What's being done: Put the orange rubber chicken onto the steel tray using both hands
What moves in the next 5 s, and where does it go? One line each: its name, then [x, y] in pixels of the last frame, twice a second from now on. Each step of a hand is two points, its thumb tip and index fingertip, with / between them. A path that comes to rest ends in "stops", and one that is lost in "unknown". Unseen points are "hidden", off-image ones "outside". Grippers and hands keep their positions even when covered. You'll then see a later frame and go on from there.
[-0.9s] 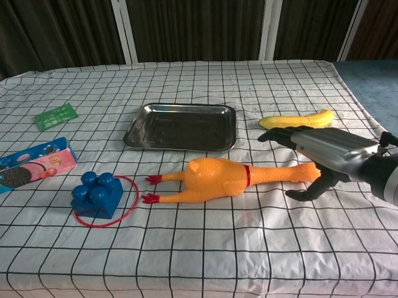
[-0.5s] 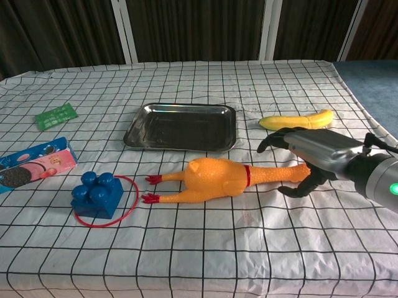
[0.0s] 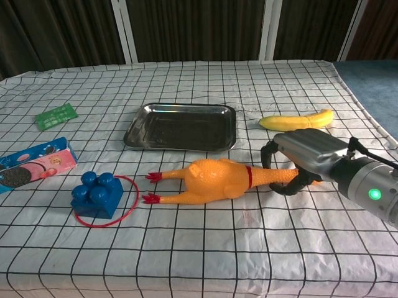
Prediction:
orange rubber chicken: [229, 180] [216, 166] [185, 127] [134, 118] [111, 116] [111, 130] [113, 120] [121, 134] [136, 133] [129, 99] [118, 100]
left robot hand: outside outside outside [18, 158]/[50, 70] [34, 154]/[61, 69] [59, 153]/[81, 114] [60, 131]/[73, 98] [56, 155]/[87, 73] [44, 160]/[85, 78] [45, 132]/[64, 53] [67, 132]/[78, 58]
right robot hand: [270, 185]/[267, 169] [252, 176]/[252, 159] [238, 135]/[237, 114] [188, 125]/[186, 103] [163, 121]/[161, 100] [162, 121]/[161, 102] [166, 119]/[166, 99] [171, 118]/[172, 98] [180, 114]/[182, 98] [175, 102]/[181, 84] [162, 98]/[169, 80]

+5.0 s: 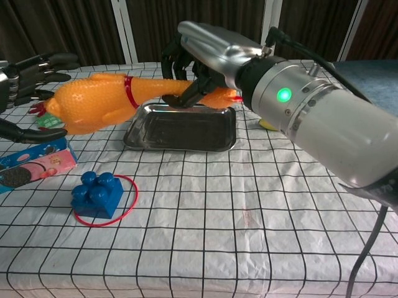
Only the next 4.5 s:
orange rubber chicken: [118, 100] [121, 103] [122, 104] [158, 96] [179, 94] [187, 102] [193, 110] [205, 110] stops
left robot hand: [67, 132]/[78, 58] [83, 124]/[91, 83] [82, 123]/[90, 83] [28, 88]/[27, 15] outside outside outside outside outside outside
right robot hand: [162, 98]/[169, 80] [165, 99]/[172, 81] [169, 101]/[175, 83] [204, 102]/[209, 83] [216, 97]/[220, 82] [218, 108]/[211, 83] [213, 122]/[204, 82] [217, 120]/[214, 70] [225, 115]/[216, 57] outside

